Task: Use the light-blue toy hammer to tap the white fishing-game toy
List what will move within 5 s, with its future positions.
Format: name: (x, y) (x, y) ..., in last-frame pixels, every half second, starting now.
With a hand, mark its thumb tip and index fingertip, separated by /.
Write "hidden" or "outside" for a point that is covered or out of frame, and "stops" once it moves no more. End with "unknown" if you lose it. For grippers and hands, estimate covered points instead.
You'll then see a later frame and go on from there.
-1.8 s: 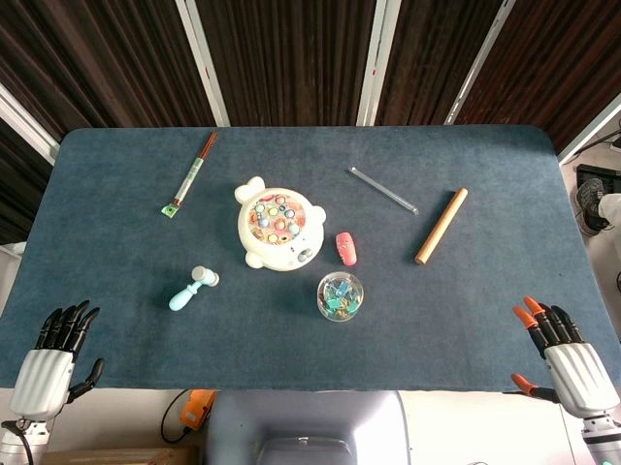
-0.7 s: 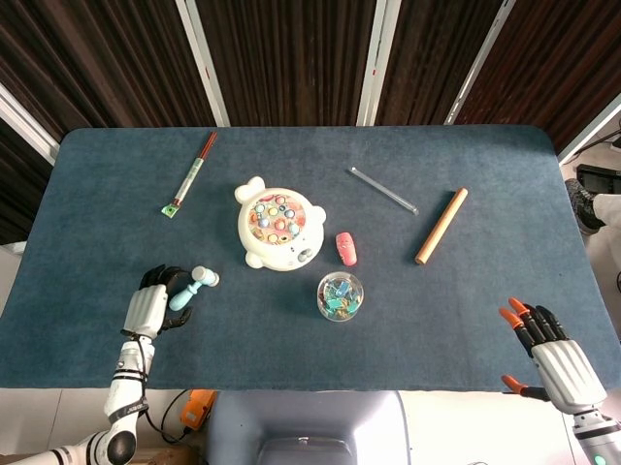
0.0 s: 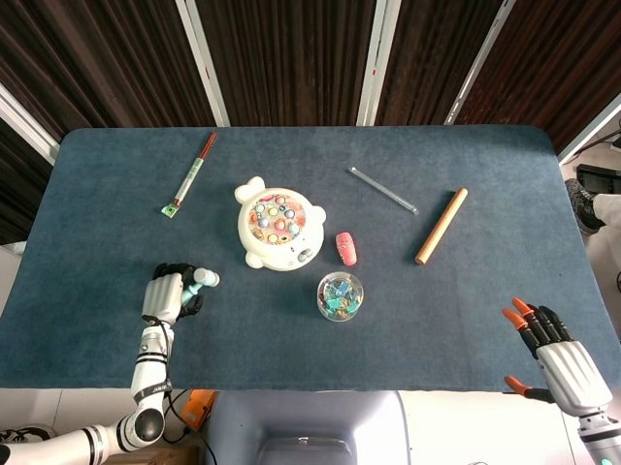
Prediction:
light-blue toy hammer: (195, 287) (195, 287) (194, 286) (193, 286) (193, 287) (192, 286) (189, 279) (185, 267) (206, 242) (232, 217) (244, 216)
left robot hand: (201, 296)/(197, 270) (199, 295)/(195, 270) (198, 293)/(194, 270) (197, 293)/(193, 271) (196, 292)/(193, 273) (195, 288)/(192, 274) (192, 282)/(189, 267) (188, 270)/(182, 254) (209, 246)/(204, 228) (235, 221)/(232, 204) (246, 221)/(242, 203)
right robot hand: (506, 378)/(504, 310) (506, 378)/(504, 310) (506, 378)/(505, 309) (506, 378)/(505, 310) (506, 378)/(505, 310) (506, 378)/(505, 310) (506, 379)/(505, 311) (507, 380)/(505, 311) (510, 378)/(509, 309) (518, 372)/(521, 302) (521, 373)/(525, 302)

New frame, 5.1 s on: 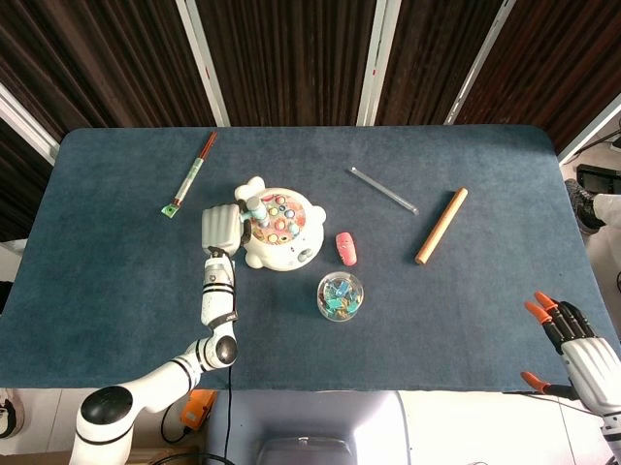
light-blue toy hammer: (245, 216) (249, 221) (259, 220) (266, 224) (273, 224) (244, 257) (220, 273) (225, 279) (224, 281) (222, 275) (221, 272)
left robot hand: (247, 221)/(244, 203) (250, 226)/(247, 208) (261, 224)/(258, 208) (268, 229)/(265, 212) (273, 229)/(270, 211) (247, 261)/(245, 243) (222, 278)/(222, 261) (229, 283)/(228, 264) (227, 285)/(228, 256) (228, 280)/(229, 252) (228, 277)/(228, 250)
right robot hand: (522, 373)/(525, 302) (523, 373)/(527, 302) (524, 374)/(529, 303) (526, 374)/(532, 304) (526, 374)/(532, 303) (517, 378)/(517, 308) stops

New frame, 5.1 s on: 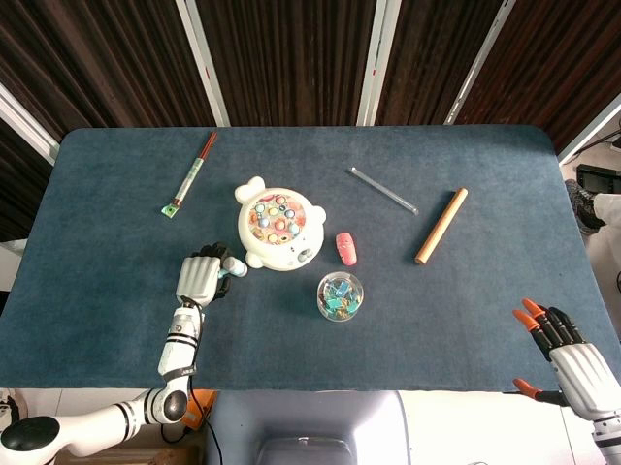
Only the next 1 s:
left robot hand: (228, 277)/(228, 250) (228, 277)/(231, 247) (132, 331)/(133, 284)

